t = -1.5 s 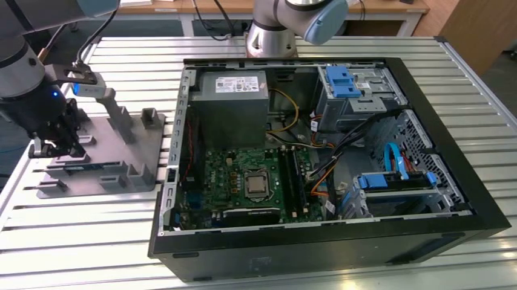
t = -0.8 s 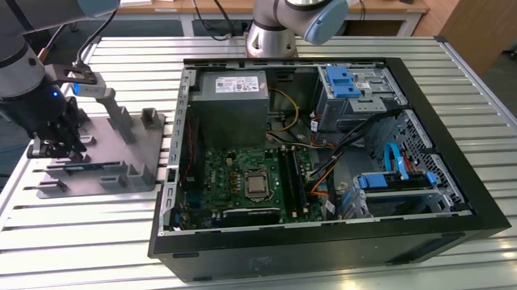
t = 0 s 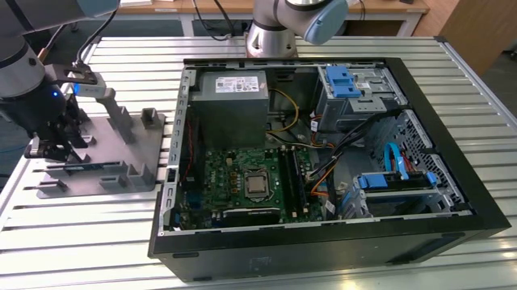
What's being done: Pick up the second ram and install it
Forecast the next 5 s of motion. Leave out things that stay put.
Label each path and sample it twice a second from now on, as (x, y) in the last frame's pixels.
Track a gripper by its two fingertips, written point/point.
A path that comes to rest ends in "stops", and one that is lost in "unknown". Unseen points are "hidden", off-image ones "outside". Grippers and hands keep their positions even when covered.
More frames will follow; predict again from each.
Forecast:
gripper: (83, 149)/(77, 163) (83, 150)/(78, 164) (85, 153)/(81, 167) (87, 156)/(83, 170) (89, 159)/(86, 173) (91, 162)/(87, 175) (91, 162)/(87, 175) (90, 165)/(88, 172) stops

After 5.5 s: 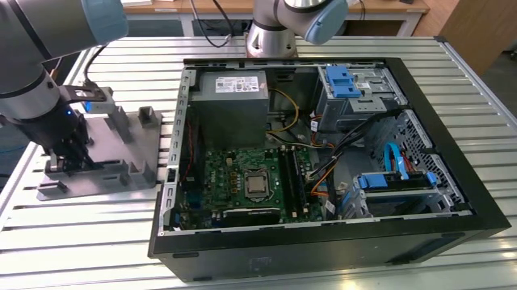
RAM stick: (85, 168) (82, 164) (79, 159) (77, 155) (75, 152) (72, 149) (70, 145) (67, 141) (64, 137) (61, 133) (59, 129)
gripper: (89, 167)/(89, 169) (87, 164)/(87, 166) (84, 160)/(84, 161) (82, 156)/(82, 157) (80, 152)/(80, 154) (78, 149)/(78, 151) (76, 146)/(76, 147) (74, 142)/(73, 144) (70, 138)/(70, 140) (67, 134)/(66, 136) (64, 130)/(64, 132)

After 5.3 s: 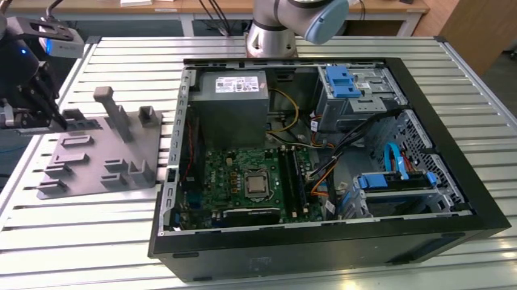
RAM stick: (57, 126) (55, 123) (52, 120) (49, 117) (46, 114) (43, 111) (40, 107) (37, 103) (34, 100) (31, 96) (27, 92)
gripper: (63, 128)/(62, 130) (60, 125)/(59, 127) (57, 122)/(57, 124) (55, 119)/(54, 121) (52, 116)/(51, 117) (49, 112)/(49, 114) (46, 108)/(46, 110) (43, 104)/(42, 106) (40, 101)/(39, 103) (37, 98)/(36, 99) (34, 94)/(34, 96)

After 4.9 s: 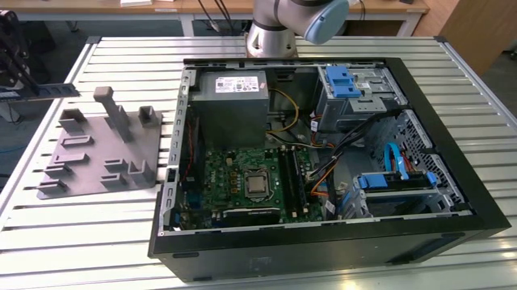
RAM stick: (28, 93) (24, 88) (21, 84) (18, 82) (18, 82) (26, 82) (36, 82) (46, 82) (56, 82) (65, 81) (73, 81)
gripper: (35, 95)/(34, 97) (32, 91)/(31, 93) (29, 87)/(28, 89) (27, 85)/(26, 87) (27, 85)/(26, 87) (32, 85)/(31, 87) (43, 85)/(42, 87) (55, 84)/(54, 86) (64, 84)/(64, 86) (73, 84)/(72, 86) (81, 84)/(81, 86)

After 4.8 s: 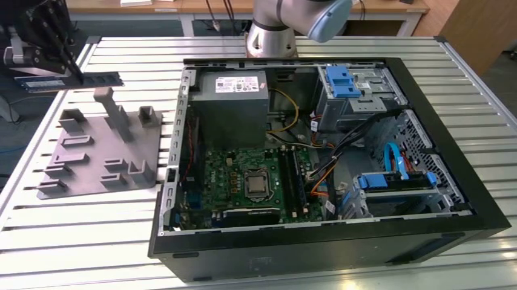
RAM stick: (69, 81) (78, 81) (86, 81) (95, 81) (104, 81) (112, 81) (120, 80) (129, 80) (137, 80) (146, 80) (155, 79)
gripper: (78, 84)/(77, 86) (86, 84)/(86, 86) (94, 84)/(94, 85) (103, 83)/(102, 85) (111, 83)/(111, 85) (120, 83)/(119, 85) (127, 83)/(127, 85) (135, 83)/(135, 85) (143, 82)/(143, 84) (152, 82)/(152, 84) (161, 82)/(161, 84)

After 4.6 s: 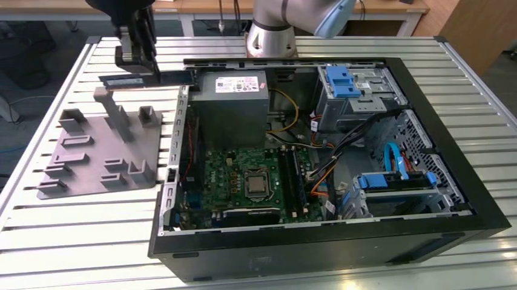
RAM stick: (148, 80) (156, 79) (165, 79) (174, 79) (182, 79) (192, 79) (201, 78) (211, 78) (222, 78) (232, 77) (242, 77)
gripper: (154, 82)/(153, 84) (163, 82)/(162, 84) (171, 82)/(171, 84) (179, 82)/(179, 84) (187, 81)/(187, 83) (196, 81)/(196, 83) (206, 81)/(206, 83) (216, 81)/(216, 83) (226, 81)/(227, 83) (236, 81)/(236, 82) (245, 80)/(245, 82)

